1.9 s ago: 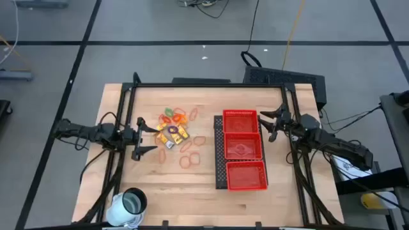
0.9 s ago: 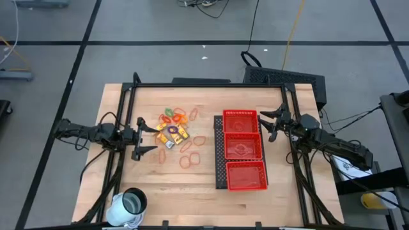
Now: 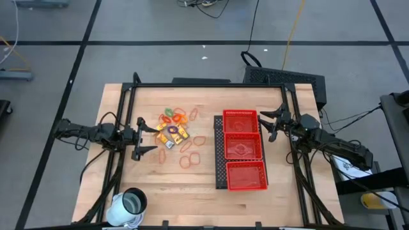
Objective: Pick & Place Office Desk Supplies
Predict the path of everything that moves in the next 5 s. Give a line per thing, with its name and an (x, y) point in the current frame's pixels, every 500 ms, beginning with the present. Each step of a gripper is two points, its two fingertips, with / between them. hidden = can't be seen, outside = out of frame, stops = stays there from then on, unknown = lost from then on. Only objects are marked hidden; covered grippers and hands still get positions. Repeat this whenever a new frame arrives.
robot's left gripper: (160, 133)/(158, 147) (160, 133)/(158, 147) (160, 133)/(158, 147) (153, 120)/(153, 134) (134, 101)/(142, 102) (153, 110)/(158, 112) (157, 121)/(167, 121) (161, 119)/(171, 119) (163, 121)/(172, 127) (161, 122)/(170, 127) (163, 122)/(165, 123)

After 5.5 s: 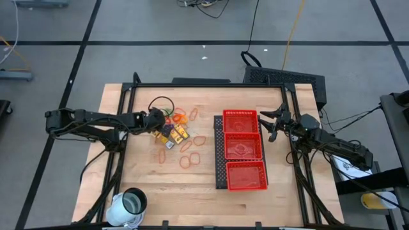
orange rubber band: hidden hidden hidden hidden hidden hidden hidden (170, 115) (173, 113) (176, 111) (180, 110)
robot's left gripper: (164, 122)/(164, 122) (167, 120)/(167, 121) (165, 123)/(167, 124) (153, 119)/(161, 119) (158, 119)/(165, 119) (158, 118)/(163, 118) (160, 117)/(160, 117) (164, 110)/(164, 110) (169, 106)/(169, 106) (176, 107)/(176, 107) (180, 108)/(180, 108)

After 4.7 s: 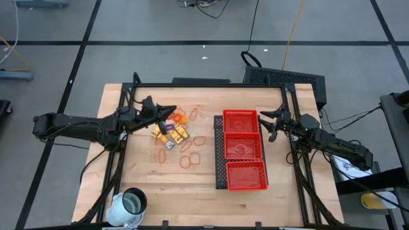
orange rubber band: (178, 111) (182, 110) (190, 110) (200, 111) (204, 112) (204, 112) (204, 113) (204, 114) (228, 117) (238, 118) (242, 119)
robot's left gripper: (177, 107)/(177, 107) (181, 107)/(181, 107) (187, 106)/(187, 106) (202, 108)/(202, 108) (203, 108)/(203, 108) (203, 110)/(203, 110) (203, 110)/(203, 110) (202, 108)/(203, 111) (196, 104)/(199, 114) stops
robot's right gripper: (256, 122)/(258, 116) (256, 121)/(258, 115) (263, 110)/(266, 104) (261, 111)/(262, 106) (234, 114)/(234, 104) (205, 119)/(206, 110) (203, 116)/(203, 112) (204, 114)/(204, 114) (227, 118)/(227, 118) (237, 120)/(237, 117) (238, 126)/(239, 116)

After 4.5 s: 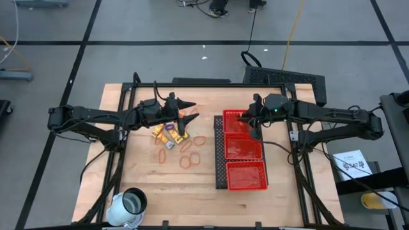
robot's left gripper: (196, 104)/(199, 114) (196, 105)/(199, 115) (195, 105)/(199, 114) (195, 105)/(199, 115) (195, 105)/(199, 115) (192, 108)/(196, 118) (167, 119)/(174, 125) (153, 125)/(161, 130) (154, 128)/(162, 132) (152, 130)/(158, 132) (164, 123)/(167, 125)
robot's right gripper: (237, 120)/(237, 117) (238, 126)/(239, 116) (243, 130)/(244, 119) (243, 130)/(244, 120) (242, 130)/(243, 120) (243, 133)/(242, 122) (253, 121)/(254, 110) (249, 123)/(250, 111) stops

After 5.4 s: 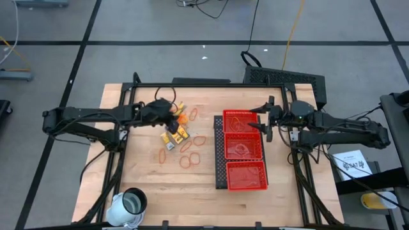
yellow-wrapped eraser: (179, 109) (176, 119) (173, 125) (173, 127) stops
robot's left gripper: (178, 115)/(180, 117) (169, 125)/(171, 128) (167, 130)/(169, 133) (165, 129)/(171, 135) (162, 126)/(168, 132) (157, 136)/(162, 141) (159, 135)/(160, 137) (159, 135)/(160, 136) (157, 130)/(161, 134) (160, 132)/(163, 136) (156, 133)/(159, 137)

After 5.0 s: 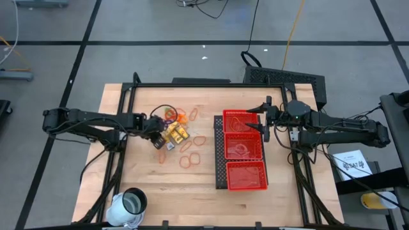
orange rubber band: hidden hidden hidden (167, 134) (177, 131) (190, 127) (200, 127) (210, 124) (211, 123) stops
robot's left gripper: (156, 133)/(159, 137) (158, 133)/(161, 137) (158, 134)/(160, 137) (165, 133)/(165, 134) (172, 130)/(172, 130) (189, 121)/(189, 121) (200, 121)/(200, 121) (210, 118)/(210, 118) (211, 117)/(211, 117) (211, 117)/(211, 117) (210, 116)/(212, 122)
robot's right gripper: (246, 123)/(247, 112) (246, 123)/(247, 112) (246, 123)/(247, 112) (246, 123)/(247, 112) (245, 123)/(246, 112) (234, 122)/(234, 111) (216, 131)/(214, 116) (209, 133)/(207, 119) (209, 132)/(208, 121) (208, 127)/(208, 126) (210, 125)/(210, 125)

